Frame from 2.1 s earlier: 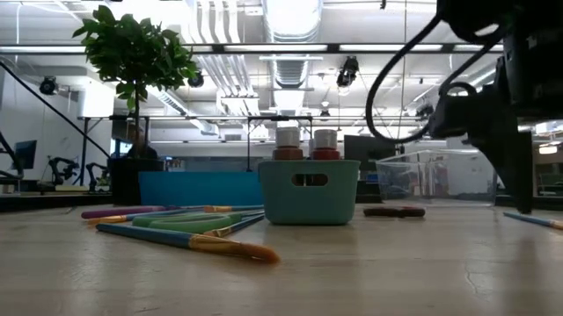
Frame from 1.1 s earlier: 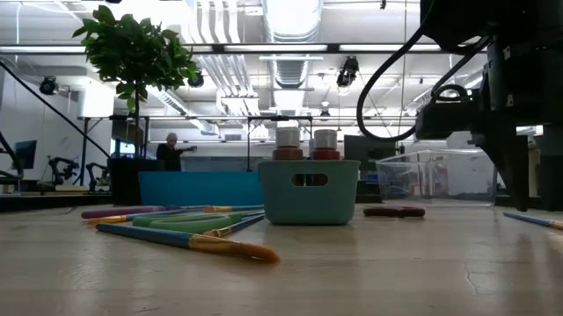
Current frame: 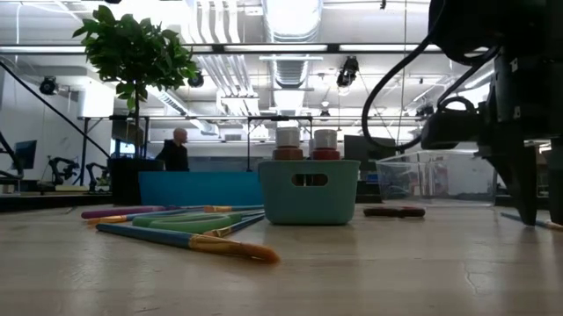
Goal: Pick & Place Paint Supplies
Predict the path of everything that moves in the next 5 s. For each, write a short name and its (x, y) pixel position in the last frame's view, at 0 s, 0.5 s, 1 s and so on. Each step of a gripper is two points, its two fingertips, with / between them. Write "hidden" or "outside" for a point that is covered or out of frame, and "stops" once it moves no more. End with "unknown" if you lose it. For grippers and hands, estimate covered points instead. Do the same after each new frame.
blue-handled paintbrush: (538, 222) (538, 222) (530, 221) (469, 162) hidden hidden hidden hidden hidden hidden hidden
robot's right gripper: (535, 227)/(560, 228) (549, 244)/outside (556, 242)/(558, 242) (460, 159)/(460, 159) (368, 18)/(368, 18) outside outside outside outside outside outside

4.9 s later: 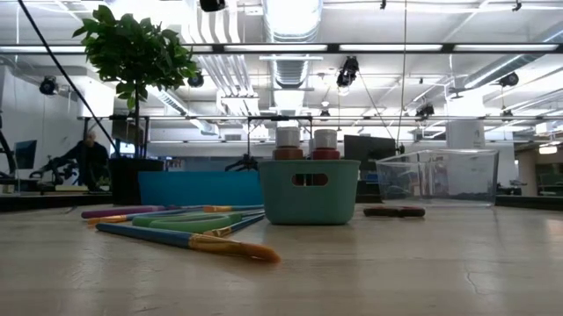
blue-handled paintbrush: hidden hidden (225, 37) (222, 81) (216, 141) (212, 154) hidden hidden hidden hidden hidden
robot's left gripper: outside outside outside (238, 77)/(238, 77) (237, 135)/(237, 135) (229, 149)/(229, 149) (218, 151)/(221, 161) (204, 106)/(214, 116) (173, 101)/(184, 105) (124, 123)/(127, 111) (81, 127)/(60, 120)

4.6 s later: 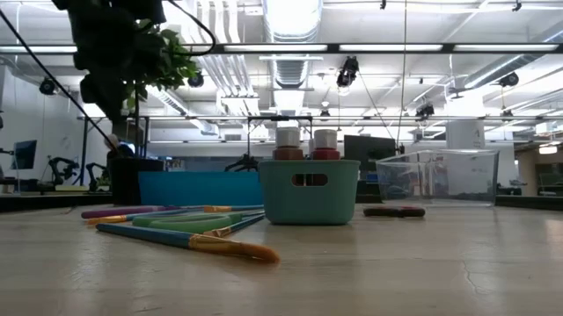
robot's left gripper: (116, 123)/(116, 109) (79, 126)/(57, 121) (79, 128)/(56, 129) (81, 182)/(50, 187) (76, 200)/(55, 203) (77, 203)/(62, 205) (78, 207)/(63, 209) (74, 214)/(59, 216) (73, 216)/(58, 218) (65, 218)/(64, 218) (84, 206)/(84, 206)

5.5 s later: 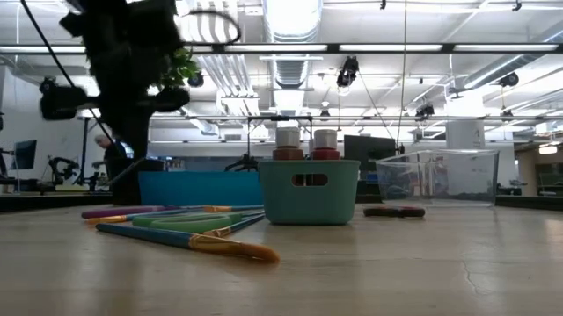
thin dark paintbrush: (131, 167) (181, 123) (217, 130) hidden hidden hidden hidden hidden hidden hidden hidden
robot's left gripper: (144, 157)/(144, 157) (196, 97)/(196, 97) (241, 99)/(241, 99) (238, 142)/(238, 142) (234, 151)/(234, 151) (232, 147)/(231, 152) (207, 132)/(207, 130) (201, 135)/(206, 126) (210, 173)/(217, 168) (215, 196)/(223, 194) (228, 193)/(236, 191)

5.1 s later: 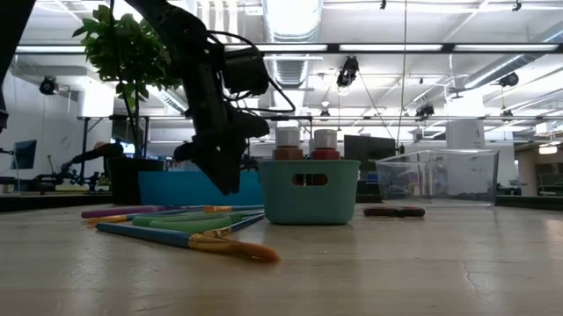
robot's left gripper: (228, 194)/(236, 193) (227, 204)/(235, 204) (226, 214)/(234, 214) (234, 212)/(235, 212) (241, 185)/(241, 185) (235, 186)/(236, 186) (225, 195)/(231, 194) (222, 204)/(227, 204) stops

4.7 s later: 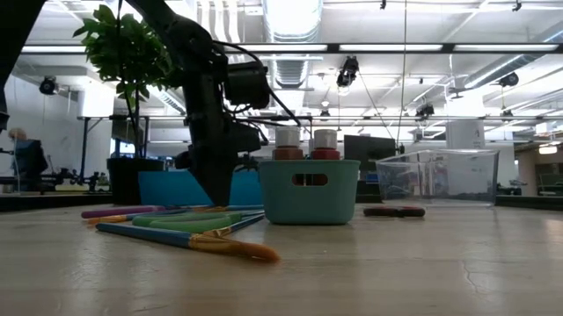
blue paintbrush with gold ferrule: (234, 208) (232, 209) (230, 209) (228, 209) (226, 209) (225, 209) (226, 209) (227, 208) (232, 198) (237, 163) (225, 152)
purple-handled tool: (128, 212) (128, 212) (128, 212) (128, 212) (128, 212) (126, 211) (118, 211) (112, 210) stops
blue paintbrush with orange bristles: (144, 215) (144, 215) (144, 215) (144, 215) (144, 215) (140, 215) (129, 215) (120, 215) (124, 215) (152, 217) (165, 218)
robot's left gripper: (220, 205)/(225, 205) (222, 213)/(223, 213) (219, 208)/(219, 208) (208, 193)/(210, 192) (190, 198)/(193, 197) (174, 212)/(176, 212) (182, 213)/(185, 213) (188, 213)/(188, 213) (190, 200)/(190, 200) (198, 169)/(198, 169) (186, 150)/(186, 150)

